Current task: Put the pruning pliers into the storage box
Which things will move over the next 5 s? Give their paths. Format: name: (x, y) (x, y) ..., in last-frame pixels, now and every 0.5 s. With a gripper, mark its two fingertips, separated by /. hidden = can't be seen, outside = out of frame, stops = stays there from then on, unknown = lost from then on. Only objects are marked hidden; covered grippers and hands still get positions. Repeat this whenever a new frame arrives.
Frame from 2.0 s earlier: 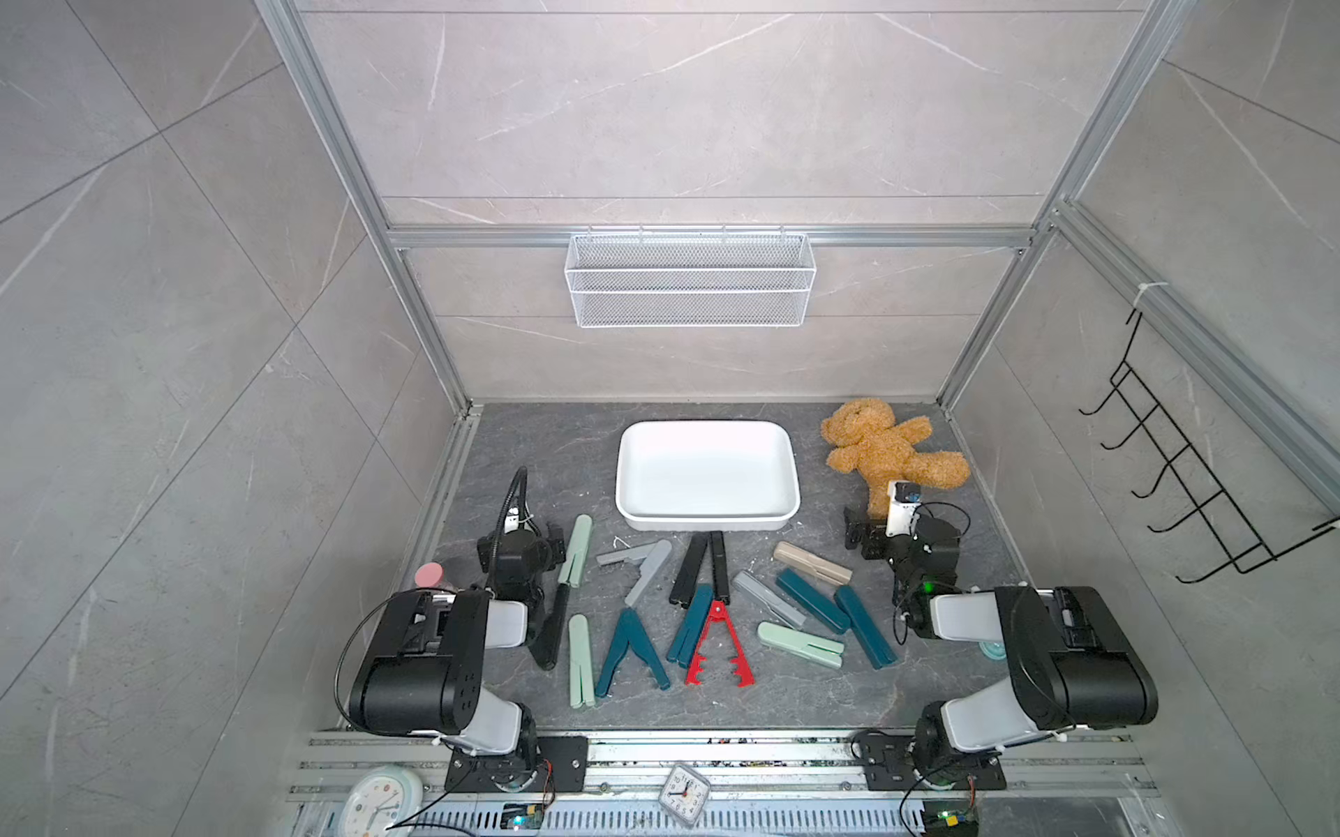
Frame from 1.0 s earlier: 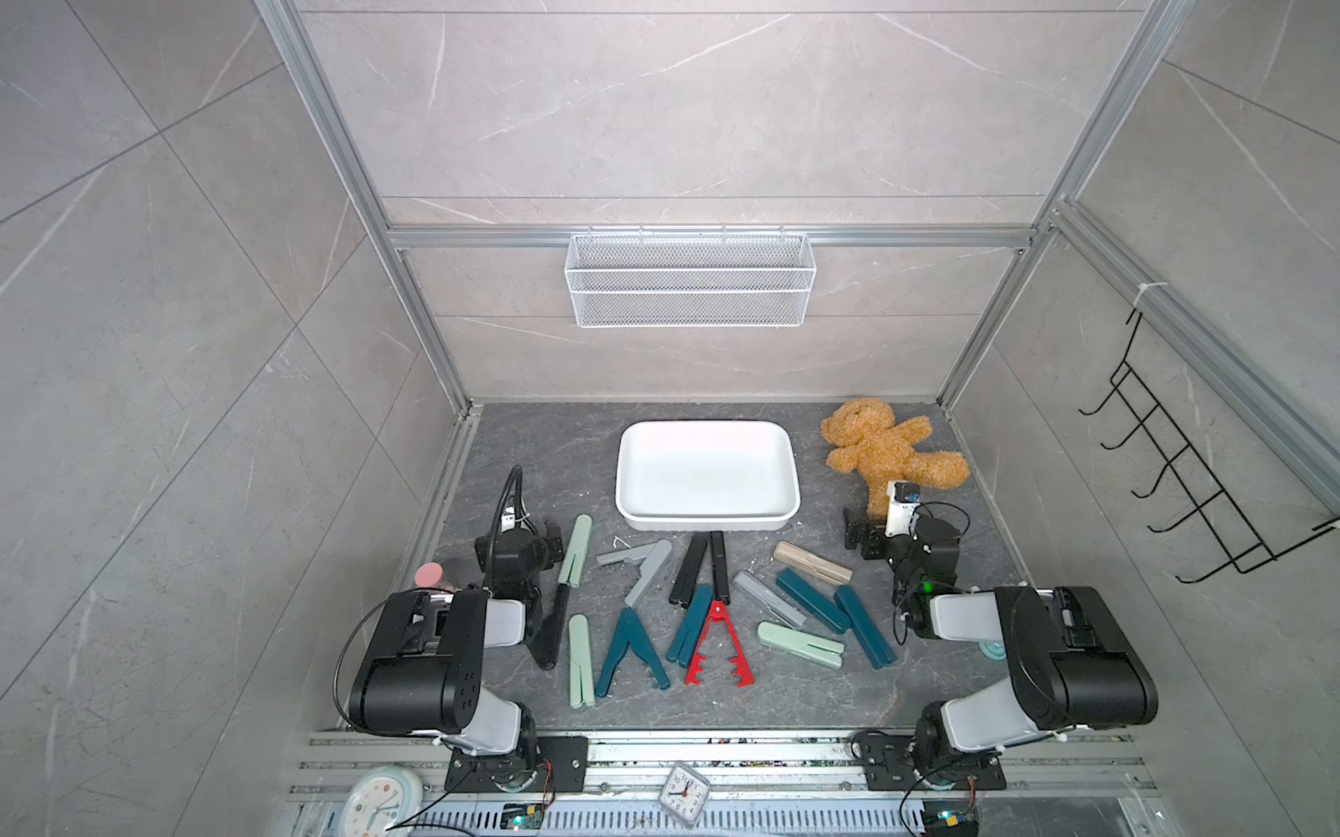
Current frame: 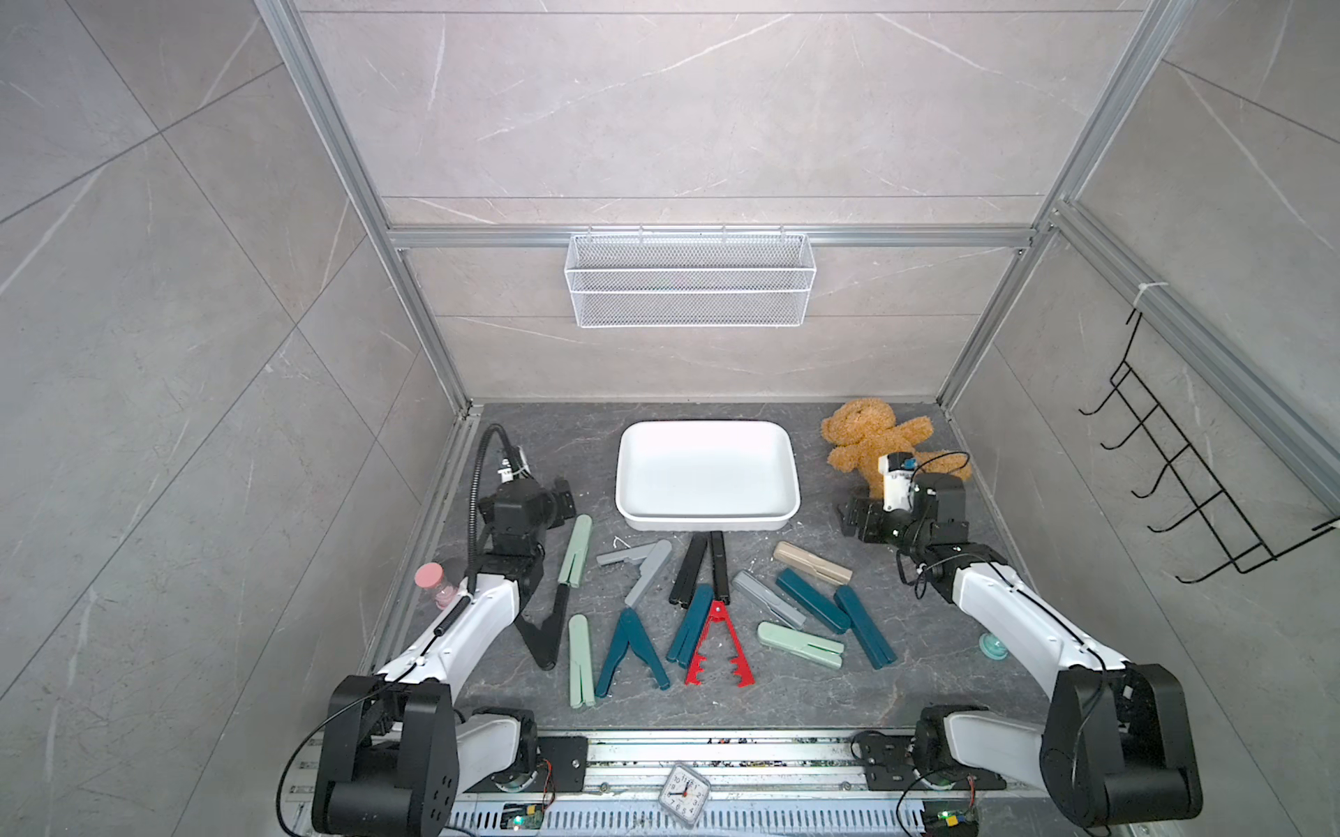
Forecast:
teal pruning pliers: (865, 626) (865, 626) (865, 626) (865, 626) (865, 626) (868, 627) (869, 626) (869, 621) (874, 601) (832, 535) (783, 462)
robot's left gripper: (503, 493)/(557, 480) (543, 513)/(596, 506) (560, 512)/(611, 505) (567, 513)/(618, 508) (573, 500)/(624, 496) (577, 501)/(628, 497) (583, 500)/(633, 496) (578, 499)/(628, 491) (574, 505)/(623, 495) (591, 489)/(629, 480) (604, 495)/(629, 489)
robot's right gripper: (835, 502)/(874, 505) (835, 564)/(868, 571) (846, 582)/(876, 590) (853, 605)/(883, 616) (849, 614)/(889, 628) (861, 614)/(891, 628) (863, 623)/(897, 643) (864, 621)/(880, 631) (871, 611)/(888, 621) (853, 541)/(870, 549) (778, 459)/(794, 463)

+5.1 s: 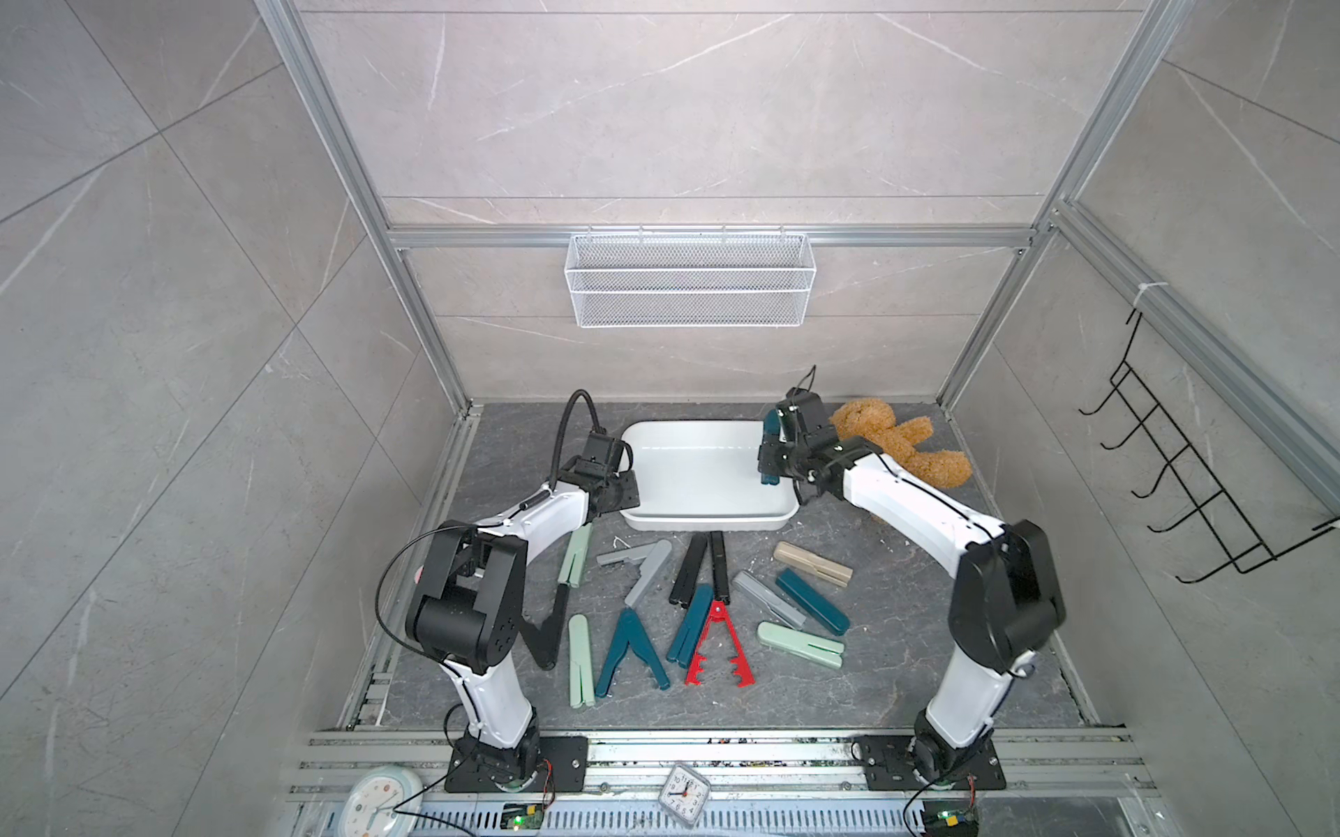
teal pruning pliers: (773, 448) (750, 465) (745, 473) (754, 479) (755, 481) (756, 483) (760, 483) (770, 485) stops
robot's left gripper: (608, 495)/(633, 490) (598, 506)/(634, 499) (592, 503)/(630, 495) (590, 501)/(629, 493) (581, 503)/(626, 493) (564, 515)/(614, 502) (562, 516)/(612, 502) (561, 517)/(611, 504) (559, 520)/(609, 507) (542, 531)/(591, 514) (542, 544)/(582, 528)
robot's right gripper: (764, 453)/(779, 455) (739, 467)/(753, 467) (732, 480)/(754, 478) (745, 488)/(761, 486) (723, 459)/(751, 459) (707, 472)/(736, 473) (719, 470)/(749, 471) (726, 477)/(756, 478) (725, 470)/(758, 471) (728, 459)/(764, 459) (737, 452)/(773, 453)

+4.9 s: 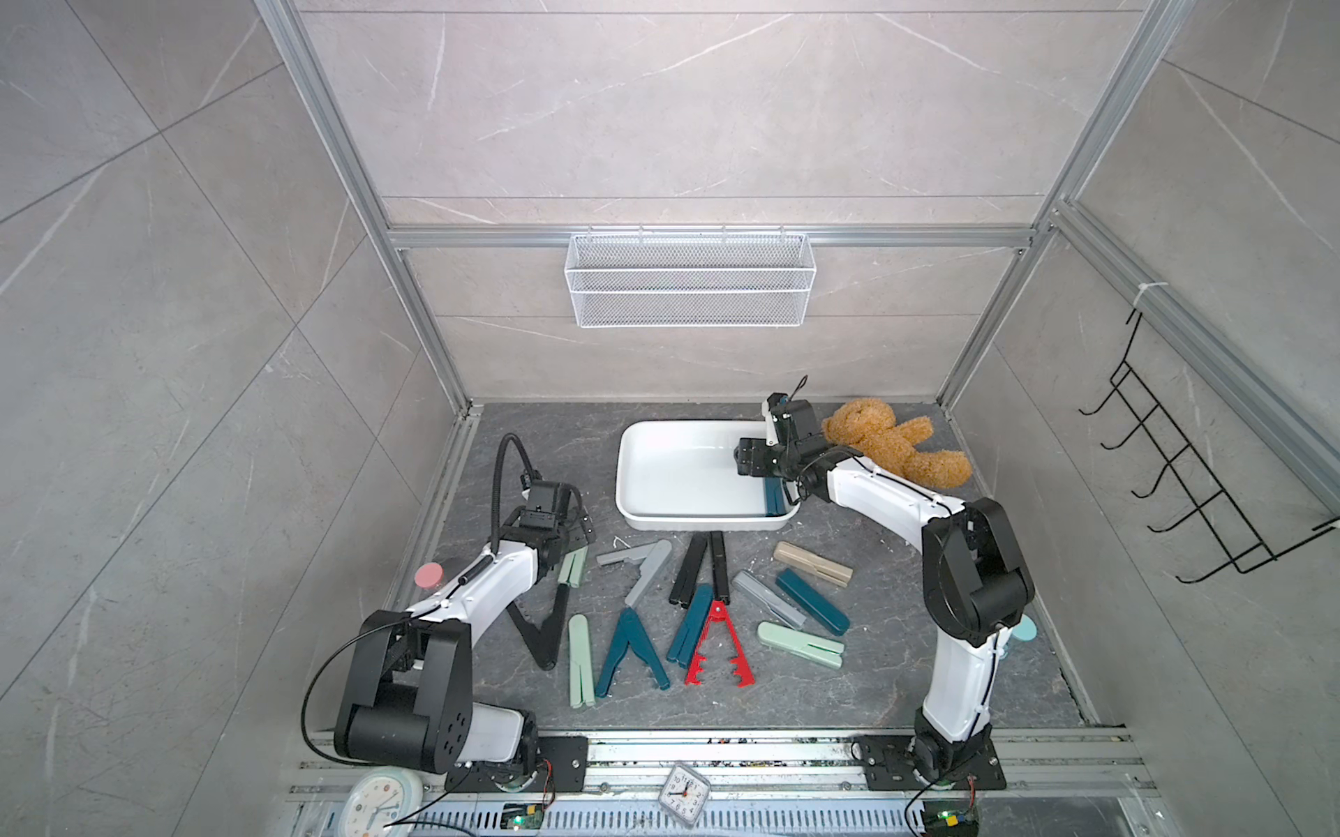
mint green pruning pliers: (576, 552) (576, 552) (576, 552) (580, 544) (580, 538) (580, 536) (597, 497) (675, 463) (702, 467) (704, 477) (715, 480)
robot's left gripper: (539, 541)/(582, 524) (554, 555)/(588, 542) (563, 553)/(587, 545) (571, 545)/(586, 540) (569, 539)/(589, 533) (572, 538)/(586, 533) (583, 495)/(597, 491) (674, 444)/(688, 445) (701, 475)/(713, 477) (693, 476)/(711, 479) (709, 480)/(722, 482)
robot's right gripper: (736, 453)/(771, 455) (741, 456)/(777, 457) (745, 454)/(781, 456) (752, 454)/(788, 458) (754, 456)/(790, 460) (753, 457)/(789, 461) (772, 457)/(808, 462) (782, 460)/(815, 468) stops

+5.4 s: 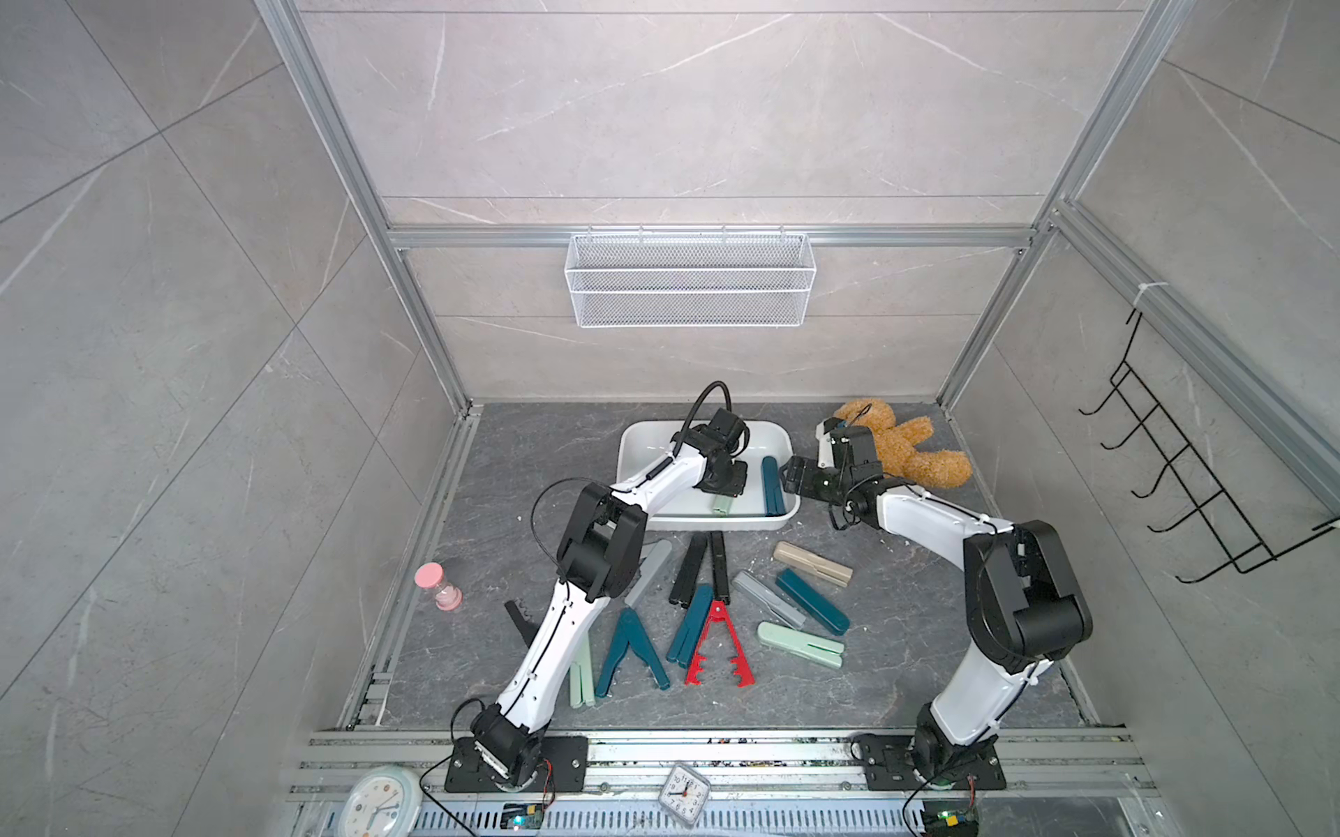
robot's left gripper: (725, 487)/(738, 488) (721, 487)/(745, 489) (715, 480)/(727, 481) (711, 479)/(723, 479) (728, 488)/(750, 489) (728, 492)/(750, 491) (736, 488)/(757, 485) (746, 483)/(766, 479) stops

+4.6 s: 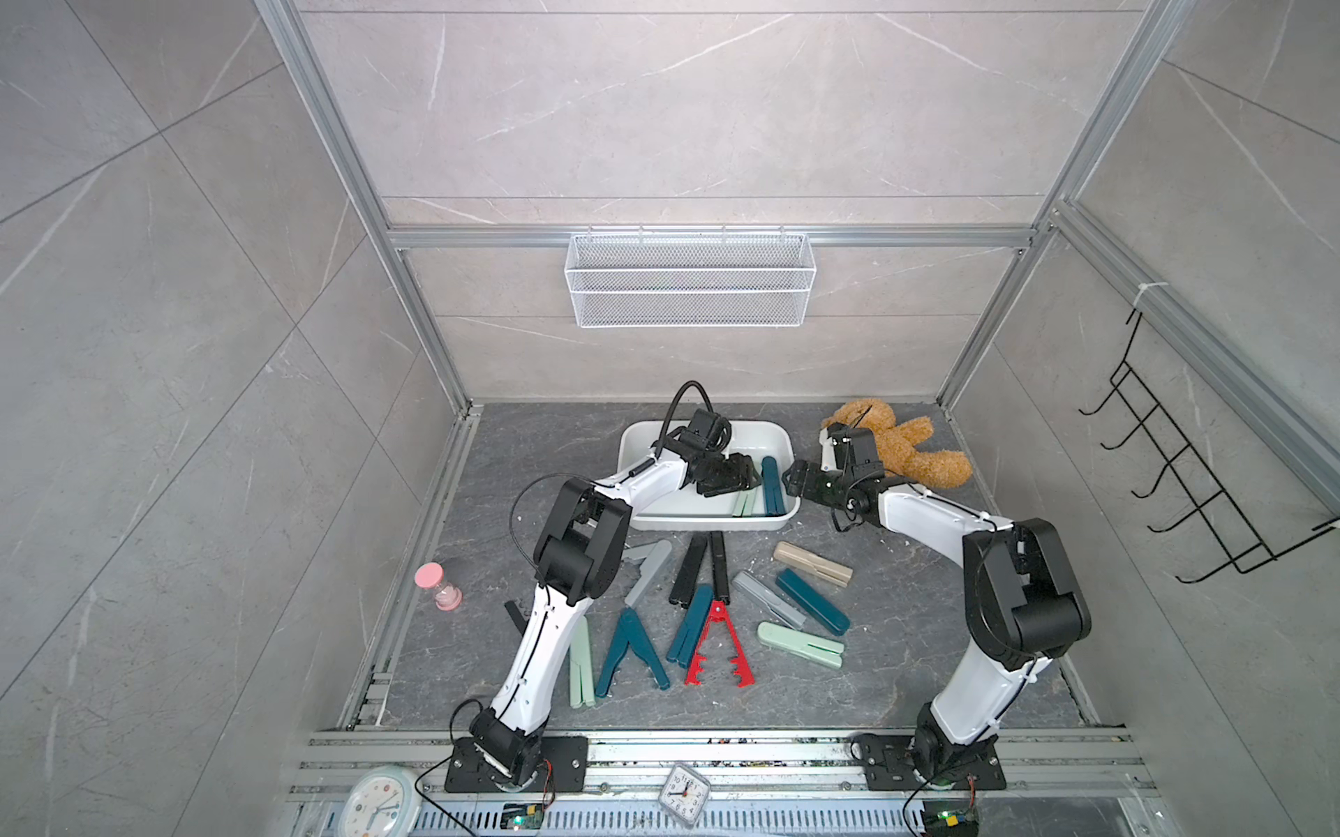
robot's left gripper: (735, 487)/(760, 482) (743, 494)/(768, 487) (752, 492)/(776, 485) (750, 494)/(776, 485) (745, 472)/(783, 466) (728, 478)/(769, 475) (700, 484)/(744, 484) (670, 522)/(710, 526) (674, 554)/(704, 559) (673, 566)/(700, 571) (678, 566)/(699, 570)
robot's right gripper: (784, 477)/(816, 487) (784, 478)/(817, 487) (786, 479)/(819, 489) (798, 486)/(832, 497) (803, 502)/(835, 513) (784, 525)/(815, 530) (770, 541)/(802, 542) stops

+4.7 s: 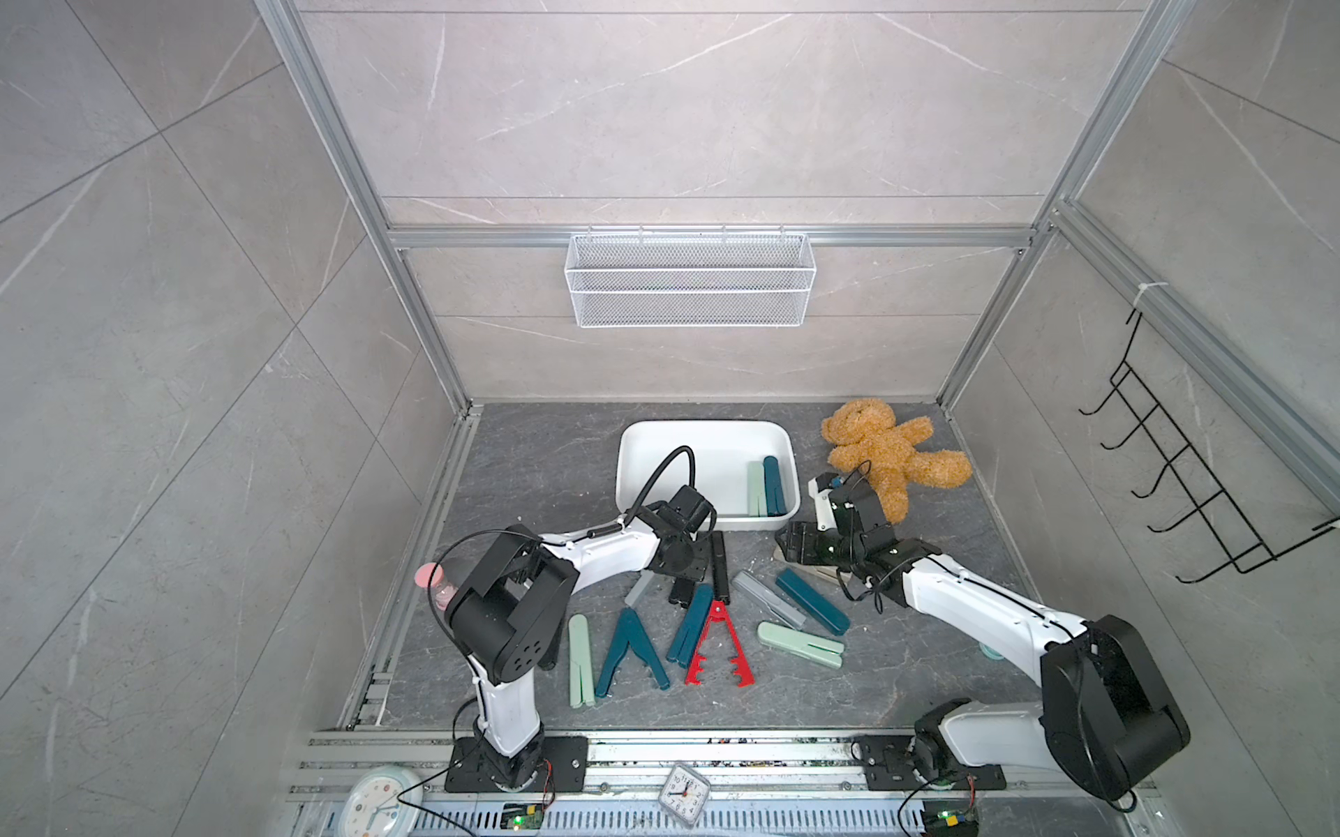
black pruning pliers: (689, 569) (689, 564) (689, 559) (697, 534) (710, 502) (710, 475) (706, 472) (703, 482) (714, 485) (722, 485) (726, 487)
robot's left gripper: (678, 563)/(702, 567) (681, 566)/(696, 569) (684, 556)/(699, 558) (687, 548)/(702, 550) (705, 498)/(720, 499) (707, 466)/(721, 466) (703, 470)/(720, 472) (700, 480)/(713, 482) (712, 486)/(727, 487) (714, 492)/(737, 491) (721, 490)/(741, 488)
robot's right gripper: (776, 536)/(809, 538) (776, 534)/(810, 536) (776, 532)/(811, 534) (773, 517)/(809, 519) (769, 510)/(805, 513) (758, 499)/(792, 502) stops

